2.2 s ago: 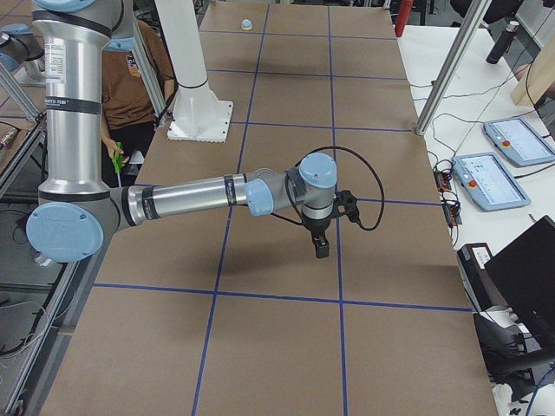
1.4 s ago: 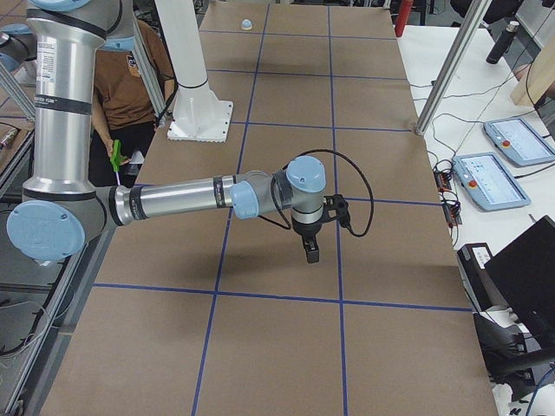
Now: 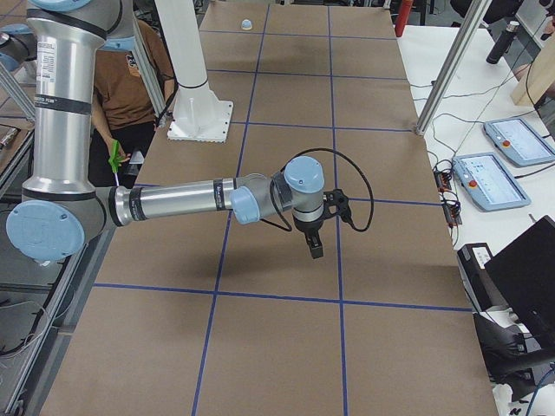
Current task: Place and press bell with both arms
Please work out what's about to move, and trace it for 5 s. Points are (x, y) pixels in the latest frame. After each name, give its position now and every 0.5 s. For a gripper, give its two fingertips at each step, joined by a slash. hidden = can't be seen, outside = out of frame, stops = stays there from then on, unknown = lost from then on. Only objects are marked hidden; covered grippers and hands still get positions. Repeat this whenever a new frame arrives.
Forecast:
robot's left gripper: outside/(280, 6) (269, 6)/(267, 13) (260, 8)/(258, 15) (257, 12)/(255, 20) (256, 16)/(253, 23) (254, 20)/(251, 27) (252, 22)/(248, 29) (250, 23)/(246, 30) stops
robot's right gripper: (306, 228)/(315, 254) (303, 226)/(310, 253) (302, 221)/(311, 247) (301, 219)/(311, 245) (299, 218)/(309, 243) (298, 217)/(308, 242) stops

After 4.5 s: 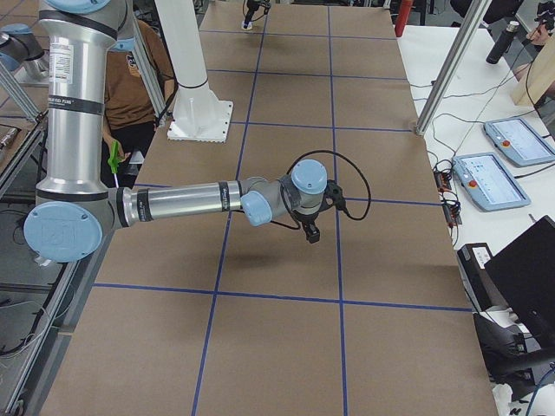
small blue and white bell: (246, 25) (246, 25) (246, 25) (246, 25) (246, 26) (246, 27) (247, 28) (260, 32) (277, 38) (291, 50) (305, 67)
robot's left gripper: (247, 23)/(243, 30) (246, 22)/(242, 30) (245, 22)/(241, 30) (245, 24)/(241, 30) (244, 26)/(241, 31) (239, 25)/(237, 29) (244, 28)/(240, 32) (258, 33)/(254, 36) (276, 41)/(272, 44) (294, 46)/(290, 49) (310, 57)/(307, 62)

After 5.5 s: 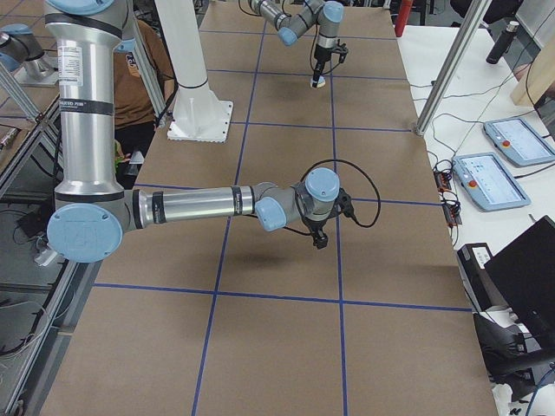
small blue and white bell: (317, 82) (315, 104) (313, 120) (311, 123) (310, 125) (310, 125) hidden hidden hidden (310, 125) (310, 125)
robot's left gripper: (316, 81)/(313, 87) (315, 108)/(314, 117) (311, 117)/(311, 126) (308, 119)/(308, 129) (307, 121)/(307, 130) (311, 117)/(310, 129) (320, 98)/(321, 109) (317, 71)/(316, 80) (317, 51)/(315, 59) (316, 46)/(315, 54) (316, 46)/(314, 54)
robot's right gripper: (305, 219)/(316, 243) (306, 219)/(316, 243) (306, 218)/(317, 242) (306, 218)/(316, 242) (306, 218)/(317, 241) (306, 216)/(318, 240) (313, 205)/(324, 228) (316, 163)/(321, 182) (305, 127)/(305, 139) (307, 115)/(307, 115) (309, 116)/(309, 116)

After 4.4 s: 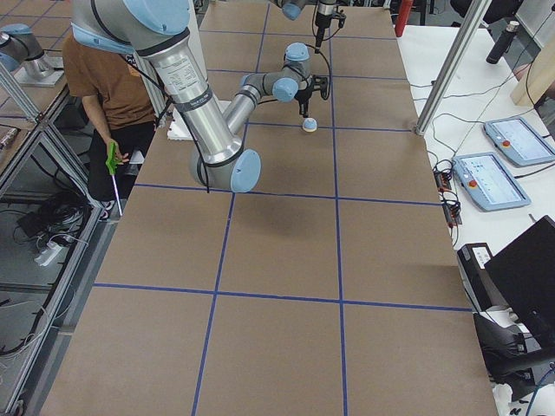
robot's left gripper: (317, 46)/(315, 54) (316, 46)/(314, 54) (316, 46)/(314, 54) (316, 46)/(314, 54) (316, 46)/(314, 54) (316, 46)/(314, 54) (318, 44)/(315, 52) (321, 29)/(317, 36) (323, 5)/(318, 13) outside outside
robot's right gripper: (305, 117)/(305, 118) (309, 115)/(309, 115) (310, 119)/(310, 119) (310, 121)/(310, 121) (310, 120)/(310, 120) (313, 114)/(313, 114) (315, 127)/(315, 127) (321, 160)/(322, 163) (323, 194)/(327, 215) (311, 227)/(317, 254) (311, 229)/(317, 257)

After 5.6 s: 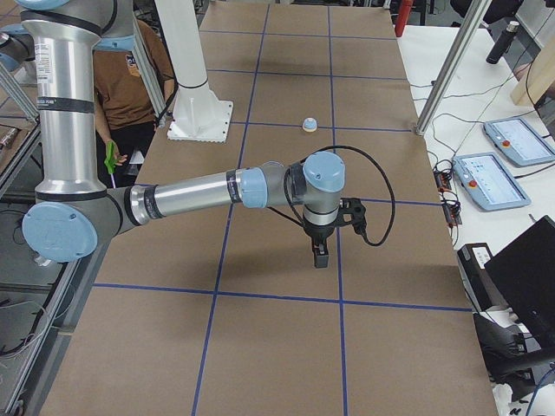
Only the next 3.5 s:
robot's right gripper: (314, 235)/(319, 264) (314, 234)/(319, 263) (313, 234)/(318, 262) (309, 230)/(314, 259) (304, 233)/(308, 262) stops

